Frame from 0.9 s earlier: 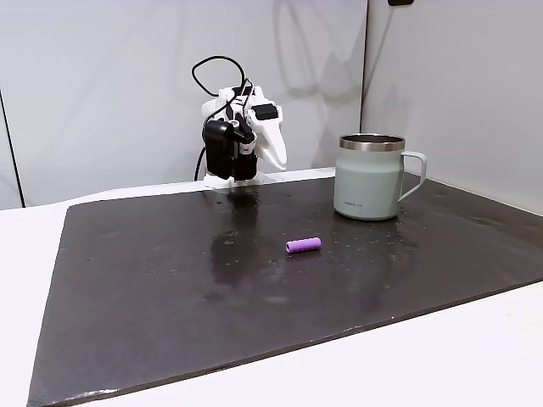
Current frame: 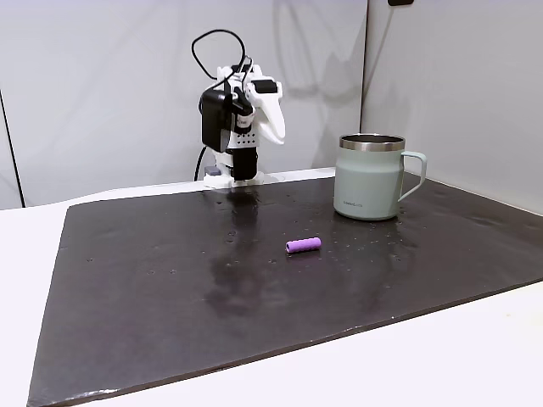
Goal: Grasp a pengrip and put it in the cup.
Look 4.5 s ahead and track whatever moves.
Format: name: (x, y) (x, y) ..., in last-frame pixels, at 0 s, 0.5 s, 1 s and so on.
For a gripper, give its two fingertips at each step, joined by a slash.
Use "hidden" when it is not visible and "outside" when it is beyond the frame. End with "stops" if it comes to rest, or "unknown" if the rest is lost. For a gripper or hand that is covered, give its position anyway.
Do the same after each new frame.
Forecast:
purple pen grip: (303, 245) (303, 245) (303, 245) (303, 245) (303, 245) (301, 243) (286, 198) (269, 108) (293, 80) (330, 75)
white robot gripper: (283, 139)/(281, 143) (292, 119)/(282, 135) (296, 158)/(284, 165) (300, 209)/(286, 204) (303, 241)/(288, 232) (306, 247)/(298, 240) (291, 201)/(284, 195) (274, 108)/(266, 105) (298, 79)/(290, 78) (335, 75)/(326, 74)

